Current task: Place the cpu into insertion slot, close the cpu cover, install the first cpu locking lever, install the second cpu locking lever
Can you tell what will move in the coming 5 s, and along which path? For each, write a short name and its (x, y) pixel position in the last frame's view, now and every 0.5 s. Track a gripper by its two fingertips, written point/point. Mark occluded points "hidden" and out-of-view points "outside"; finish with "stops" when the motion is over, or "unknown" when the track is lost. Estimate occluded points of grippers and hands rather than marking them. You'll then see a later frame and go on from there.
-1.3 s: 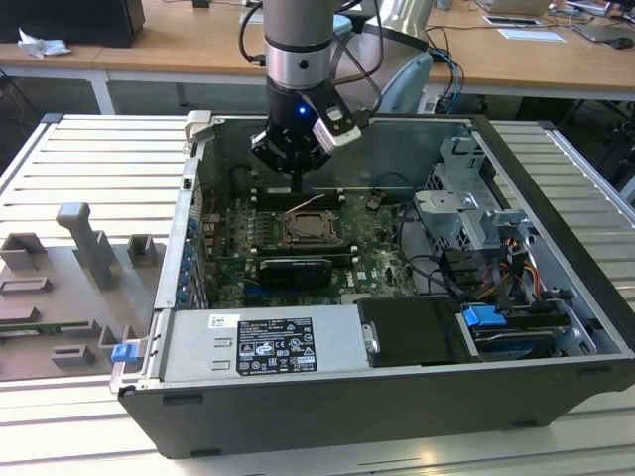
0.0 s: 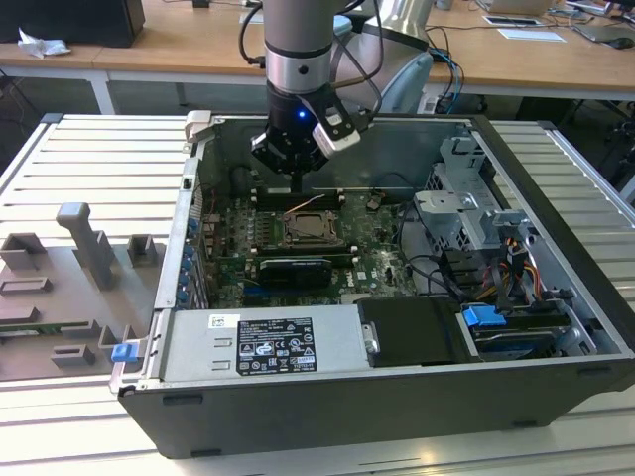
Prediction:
gripper: (297, 192)/(296, 192) (297, 192)/(296, 192) (297, 192)/(296, 193) (297, 192)/(296, 192) (300, 191)/(300, 191) (305, 196)/(305, 196) (308, 198)/(307, 198) (310, 198)/(309, 198) (313, 200)/(313, 200) (315, 201)/(315, 201) (316, 204)/(316, 204)

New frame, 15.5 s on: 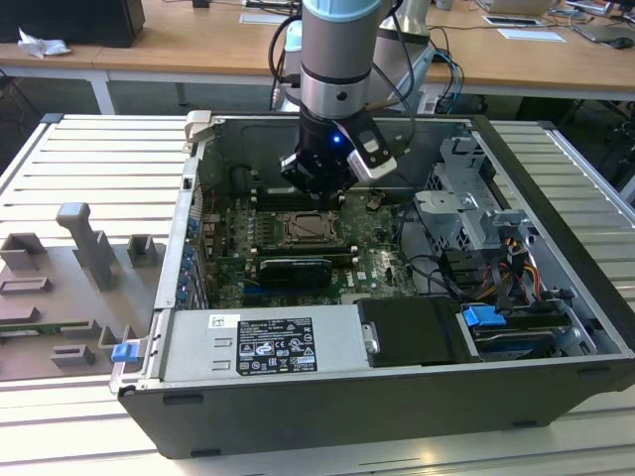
gripper: (324, 211)/(323, 211) (324, 213)/(323, 213) (324, 218)/(324, 218) (325, 220)/(324, 220) (325, 221)/(324, 221) (325, 222)/(325, 222) (325, 227)/(325, 227) (321, 231)/(321, 231) (313, 232)/(313, 232) (310, 234)/(309, 234) (309, 235)/(308, 235)

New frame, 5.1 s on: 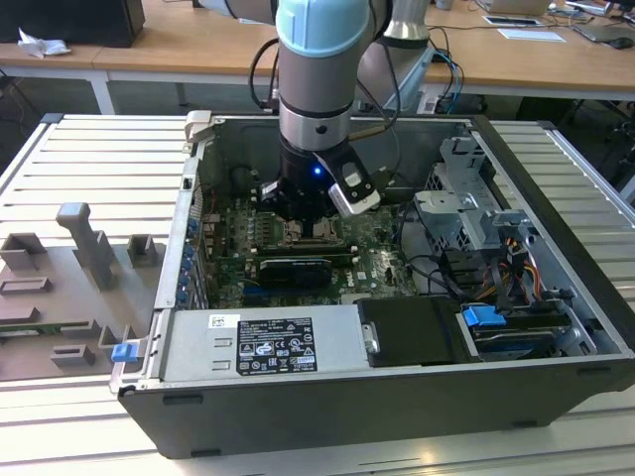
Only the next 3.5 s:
gripper: (309, 236)/(308, 236) (307, 239)/(307, 239) (300, 241)/(299, 241) (290, 243)/(290, 243) (286, 243)/(286, 244) stops

